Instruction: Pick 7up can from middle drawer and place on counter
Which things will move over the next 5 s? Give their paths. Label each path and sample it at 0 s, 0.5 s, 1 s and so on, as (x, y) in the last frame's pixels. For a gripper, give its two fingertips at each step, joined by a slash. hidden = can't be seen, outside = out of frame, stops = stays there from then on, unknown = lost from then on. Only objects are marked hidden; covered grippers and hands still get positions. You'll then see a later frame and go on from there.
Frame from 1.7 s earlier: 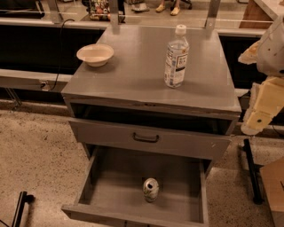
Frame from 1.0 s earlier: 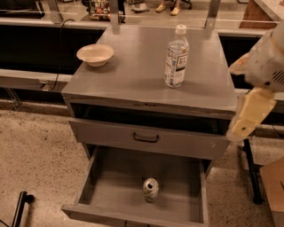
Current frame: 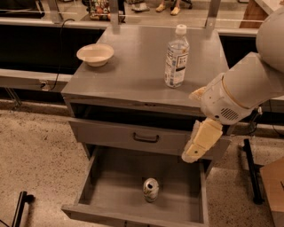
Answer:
robot gripper: (190, 97)/(186, 160) (178, 114)/(172, 177) (165, 131)/(157, 195) (155, 145)/(144, 207) (148, 157)/(134, 214) (144, 165)/(128, 219) (150, 167)/(132, 216) (160, 169)/(140, 214) (165, 167)/(144, 208) (162, 169)/(143, 204) (160, 171)/(142, 200)

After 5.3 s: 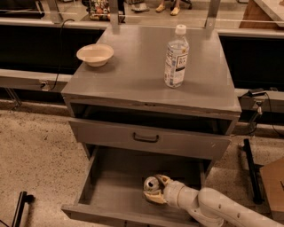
7up can: (151, 189) (151, 186) (152, 183) (154, 180) (155, 177) (167, 156) (177, 129) (195, 107) (215, 91) (215, 85) (216, 79)
robot gripper: (156, 176)/(144, 193) (155, 173)/(145, 191) (155, 169)/(146, 190) (156, 163)/(149, 189) (157, 158)/(152, 188) (170, 136)/(163, 164) (185, 108)/(172, 133) (204, 87)/(188, 108) (224, 72)/(206, 90) (225, 67)/(207, 84) (226, 61)/(207, 79)

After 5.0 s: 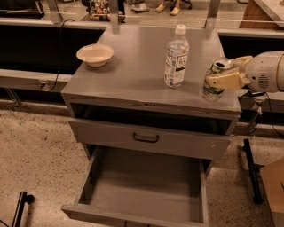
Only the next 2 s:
7up can: (216, 79) (208, 78) (201, 75) (200, 78) (200, 82)
robot gripper: (226, 61)/(207, 79) (219, 60)/(200, 77) (212, 57)/(193, 74) (210, 59)/(192, 78) (209, 63)/(193, 82)

